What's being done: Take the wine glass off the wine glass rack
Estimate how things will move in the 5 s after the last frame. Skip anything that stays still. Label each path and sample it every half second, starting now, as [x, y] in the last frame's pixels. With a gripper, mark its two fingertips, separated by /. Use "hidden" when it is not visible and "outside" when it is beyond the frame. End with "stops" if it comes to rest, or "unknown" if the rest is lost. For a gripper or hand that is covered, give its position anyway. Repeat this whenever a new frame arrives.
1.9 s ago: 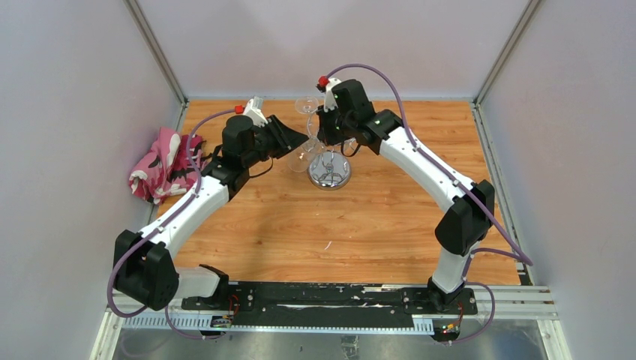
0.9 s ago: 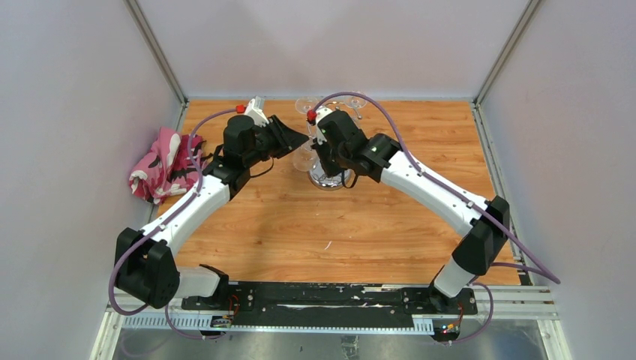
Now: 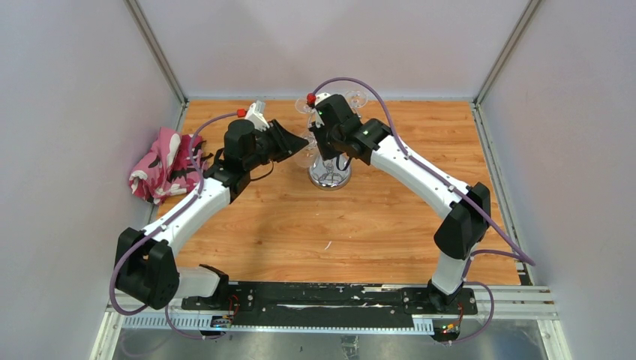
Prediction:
clear wine glass: [309, 151] [308, 150] [309, 149] [309, 148] [308, 149] [304, 150] [294, 154] [287, 144] [306, 118] [327, 112] [326, 118]
robot's left gripper: [304, 143]/[308, 141] [304, 141]/[308, 139] [304, 138]/[308, 135] [303, 136]/[305, 134] [303, 137]/[304, 135] [296, 144]/[297, 142] [290, 147]/[291, 145] [254, 143]/[255, 142] [304, 112]/[303, 112] [300, 121]/[298, 123] [300, 125]/[298, 126]
robot's right gripper: [321, 150]/[321, 150] [318, 150]/[318, 150] [315, 148]/[315, 148] [316, 151]/[316, 151] [319, 151]/[319, 151] [320, 153]/[320, 153] [320, 153]/[320, 153] [334, 151]/[334, 151] [381, 125]/[383, 124] [360, 121]/[361, 114] [363, 114]/[356, 107]

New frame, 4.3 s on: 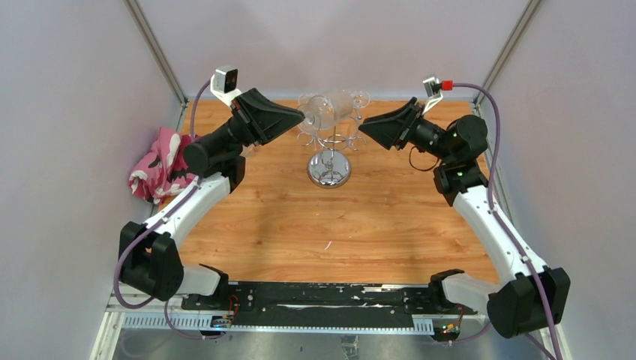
clear wine glass: [327, 109] [326, 116] [326, 119] [326, 118] [329, 113] [338, 110] [365, 110] [405, 113] [430, 130] [431, 140] [431, 141]
robot's left gripper: [303, 113]/[301, 114] [300, 125]/[298, 126] [300, 124]/[299, 126] [300, 119]/[298, 121] [304, 103]/[303, 104] [304, 97]/[299, 100] [306, 95]/[306, 95] [283, 68]/[284, 68] [268, 113]/[269, 113] stops
robot's right gripper: [361, 124]/[364, 119] [363, 115]/[357, 107] [356, 117]/[347, 108] [339, 123]/[332, 117] [342, 123]/[338, 120] [340, 124]/[338, 122] [361, 117]/[363, 115] [411, 105]/[414, 105] [423, 127]/[426, 128] [422, 139]/[425, 140] [421, 140]/[426, 140]

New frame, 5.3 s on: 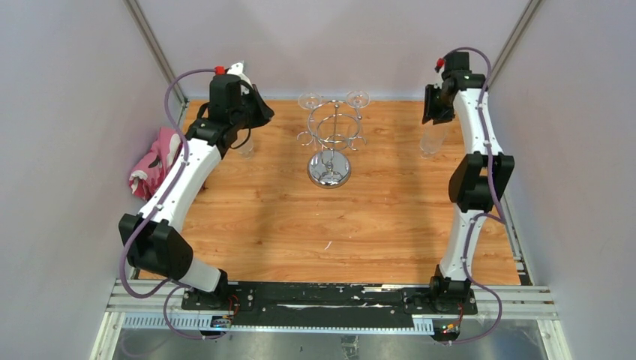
clear champagne flute: [356, 110] [356, 110] [356, 110] [358, 110] [357, 111] [357, 112] [356, 113] [357, 113] [356, 113] [356, 111] [370, 106]
robot's left gripper: [271, 112]/[272, 112] [276, 111]/[277, 111] [277, 114]/[278, 113] [278, 114]/[280, 114] [280, 116]/[281, 116] [282, 117]/[283, 116] [283, 117]/[284, 117] stops
robot's right gripper: [424, 122]/[434, 123] [400, 84]/[408, 87] [361, 89]/[364, 92] [359, 89]/[362, 92] [365, 95]/[367, 97] [365, 98]/[367, 99] [364, 93]/[365, 94] [363, 98]/[364, 99] [363, 101]/[363, 101] [363, 94]/[363, 94] [382, 91]/[382, 91]

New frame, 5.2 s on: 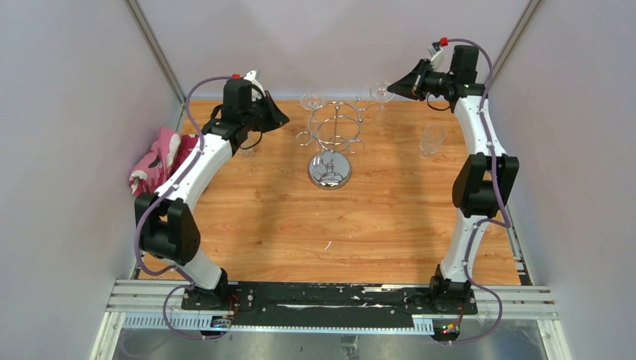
clear champagne flute: [379, 103] [375, 100] [358, 100] [340, 99] [339, 94] [339, 95] [317, 106] [305, 114] [296, 104] [230, 97] [221, 135]
robot's left gripper: [287, 119]/[288, 119] [285, 104]/[288, 103] [309, 78]/[306, 79] [308, 77]/[301, 84] [308, 88]/[301, 93] [307, 91]/[299, 97] [287, 102]/[277, 115] [275, 123]/[272, 126] [270, 117]/[267, 120] [187, 68]/[193, 67] [225, 167]/[230, 167]
robot's right gripper: [389, 89]/[389, 89] [412, 77]/[412, 77] [421, 86]/[421, 86] [376, 92]/[376, 92] [374, 87]/[374, 87] [373, 88]/[373, 88] [377, 98]/[376, 98] [365, 102]/[365, 102] [364, 100]/[351, 96] [364, 118]/[368, 115] [373, 125]/[385, 123]

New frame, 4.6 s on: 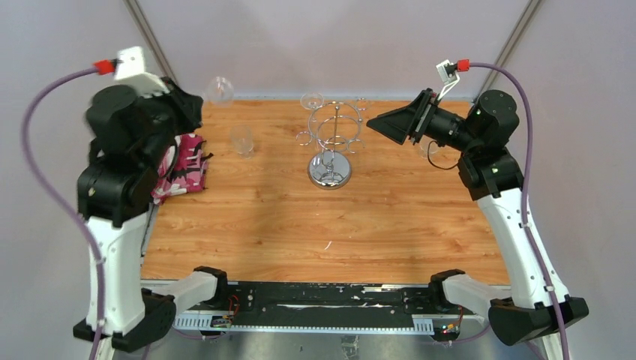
clear champagne flute: [207, 95] [227, 149] [237, 172] stops
robot's left gripper: [196, 97]/[202, 96] [229, 169]/[234, 168] [236, 159]/[241, 158] [236, 157]/[242, 157] [231, 153]/[236, 152] [222, 128]/[232, 127] [265, 83]/[275, 80] [289, 92]/[298, 88] [293, 103]/[303, 99] [298, 104]/[308, 99] [303, 99]/[313, 94]
robot's right gripper: [368, 120]/[377, 116] [372, 126]/[384, 125] [371, 127]/[384, 126] [371, 128]/[383, 127] [371, 128]/[383, 128] [369, 127]/[381, 127] [365, 120]/[376, 121] [369, 115]/[380, 117] [371, 115]/[382, 117] [374, 111]/[384, 114] [376, 109]/[386, 113]

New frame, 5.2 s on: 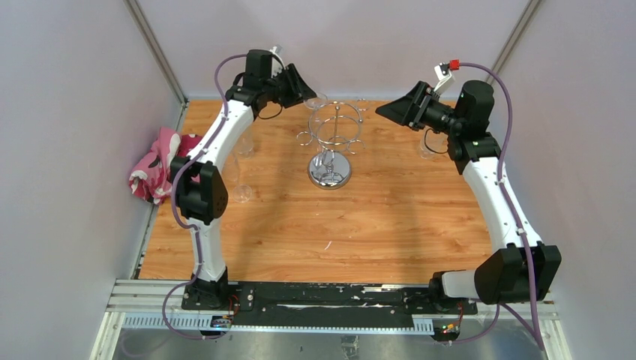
robot's left gripper: [307, 100]/[316, 95] [308, 99]/[315, 95] [309, 93]/[316, 88] [308, 94]/[316, 89] [300, 84]/[310, 79] [306, 97]/[316, 92] [305, 103]/[314, 99] [308, 102]/[315, 98] [311, 100]/[318, 97] [313, 104]/[320, 101] [311, 100]/[319, 96]

